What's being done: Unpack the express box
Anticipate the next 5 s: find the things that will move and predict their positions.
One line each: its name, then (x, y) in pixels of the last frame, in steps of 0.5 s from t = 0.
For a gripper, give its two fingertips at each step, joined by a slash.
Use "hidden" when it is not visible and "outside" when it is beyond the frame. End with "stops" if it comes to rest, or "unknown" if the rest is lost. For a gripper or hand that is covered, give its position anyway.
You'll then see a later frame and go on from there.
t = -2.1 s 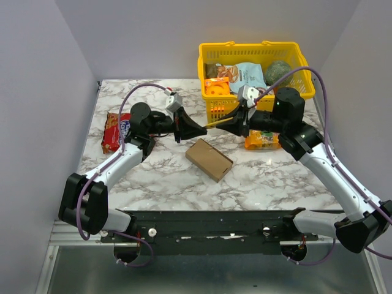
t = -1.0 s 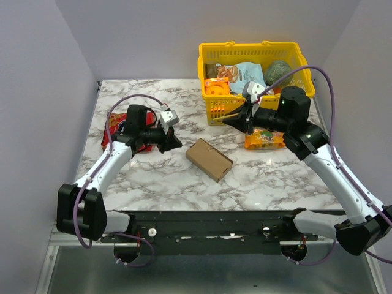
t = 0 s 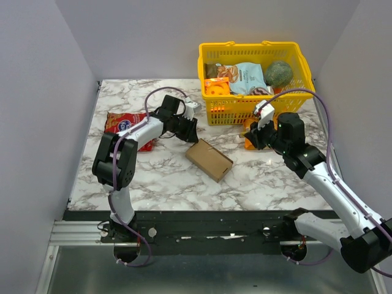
brown cardboard box: (209, 160) (209, 160) (210, 160) (209, 161) (206, 163) (206, 164) (204, 166) (200, 170) (199, 172) stops
robot's left gripper: (195, 139)/(198, 141) (203, 153)/(203, 153) (203, 163)/(203, 163) (196, 168)/(196, 168) (178, 178)/(178, 178) (197, 159)/(197, 159) (196, 163)/(196, 163) (192, 170)/(192, 170) (193, 176)/(193, 176) (185, 186)/(185, 186) (187, 182)/(187, 182)

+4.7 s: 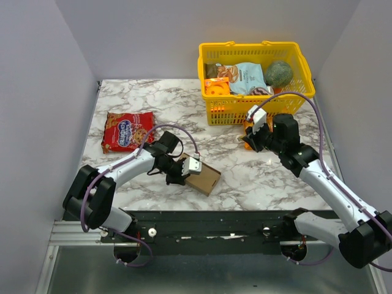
yellow utility knife: (247, 137) (247, 137) (247, 137) (247, 137) (241, 141) (234, 145) (224, 153) (220, 156) stops
robot's left gripper: (186, 184)/(186, 184) (187, 181)/(187, 181) (189, 178)/(189, 178) (189, 180)/(189, 180) (186, 184)/(186, 184) (183, 188)/(183, 188) (189, 179)/(189, 179) (191, 178)/(191, 178) (189, 181)/(189, 181) (186, 185)/(186, 185) (192, 178)/(192, 178)
robot's right gripper: (244, 137)/(246, 135) (243, 137)/(245, 135) (244, 137)/(245, 135) (244, 137)/(245, 135) (243, 137)/(245, 136) (236, 141)/(238, 140) (220, 154)/(221, 153) (216, 158)/(218, 156) (216, 157)/(217, 155) stops

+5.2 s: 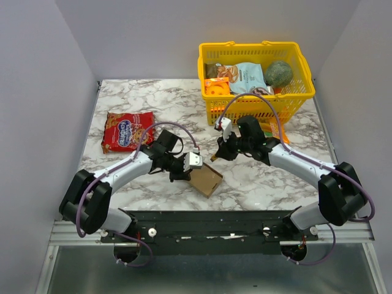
brown cardboard box: (202, 175) (193, 181) (192, 181) (194, 179) (189, 180) (189, 180) (189, 180) (189, 180) (191, 179) (192, 165) (192, 162)
yellow utility knife: (219, 153) (212, 160) (205, 164) (202, 161) (184, 151) (202, 129) (221, 127) (241, 137) (241, 137) (239, 125) (228, 133)
robot's left gripper: (191, 180)/(191, 180) (181, 193)/(181, 193) (185, 187)/(185, 187) (173, 181)/(172, 186) (175, 194)/(174, 199) (181, 160)/(179, 184) (195, 159)/(186, 179) (197, 173)/(184, 189) (196, 171)/(190, 183) (192, 158)/(194, 169) (191, 156)/(197, 164)
robot's right gripper: (216, 154)/(217, 153) (212, 159)/(213, 157) (201, 164)/(202, 162) (199, 161)/(200, 159) (181, 151)/(182, 150) (185, 134)/(186, 132) (229, 134)/(230, 133) (240, 137)/(242, 136) (239, 137)/(240, 136) (236, 124)/(237, 123) (223, 133)/(225, 132)

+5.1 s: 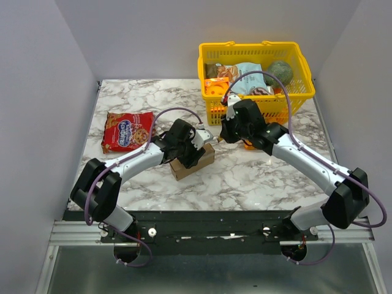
yellow utility knife: (225, 136) (220, 135) (219, 135) (217, 135) (217, 135) (217, 137) stops
robot's right gripper: (222, 134)/(224, 133) (214, 135)/(216, 134) (213, 135)/(215, 134) (214, 132)/(216, 131) (213, 133)/(215, 132) (213, 134)/(215, 134) (213, 135)/(215, 134) (213, 135)/(215, 134) (214, 133)/(216, 132) (213, 134)/(215, 133) (214, 137)/(216, 136)

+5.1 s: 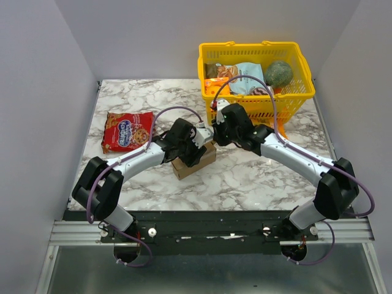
yellow utility knife: (217, 139) (221, 140) hidden (207, 123) hidden hidden hidden hidden hidden hidden hidden
robot's left gripper: (193, 155)/(199, 163) (193, 154)/(200, 163) (198, 145)/(208, 159) (182, 150)/(192, 157) (186, 155)/(195, 156) (182, 158)/(192, 155) (171, 159)/(176, 157) (181, 164)/(185, 164) (182, 152)/(189, 151) (183, 157)/(191, 155) (182, 159)/(190, 156)
robot's right gripper: (214, 138)/(216, 137) (220, 138)/(222, 136) (236, 107)/(239, 106) (203, 124)/(205, 122) (181, 158)/(182, 156) (183, 158)/(184, 156) (188, 153)/(190, 151) (192, 155)/(194, 153) (189, 169)/(190, 167) (185, 168)/(187, 166) (184, 168)/(186, 166)

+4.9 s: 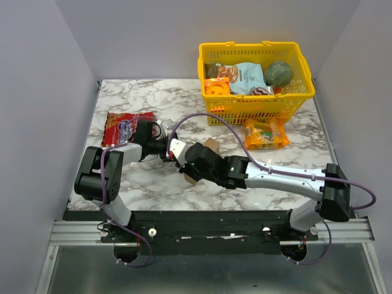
brown cardboard box: (200, 162) (200, 162) (200, 162) (202, 163) (203, 166) (204, 167) (204, 168) (206, 167) (211, 162) (216, 157) (217, 156)
yellow utility knife: hidden hidden hidden hidden hidden hidden hidden hidden (222, 160) (228, 161) (236, 159)
robot's left gripper: (182, 159)/(190, 156) (182, 159)/(190, 157) (182, 159)/(190, 157) (181, 160)/(189, 158) (191, 155)/(198, 155) (198, 163)/(205, 164) (201, 163)/(207, 165) (202, 163)/(208, 165) (203, 155)/(211, 159) (199, 148)/(209, 153) (193, 149)/(204, 154)
robot's right gripper: (184, 168)/(186, 166) (184, 168)/(185, 166) (185, 169)/(186, 167) (194, 175)/(195, 173) (195, 179)/(196, 177) (196, 179)/(197, 176) (200, 180)/(201, 177) (206, 179)/(207, 177) (214, 169)/(215, 166) (230, 156)/(232, 154) (241, 155)/(242, 153)

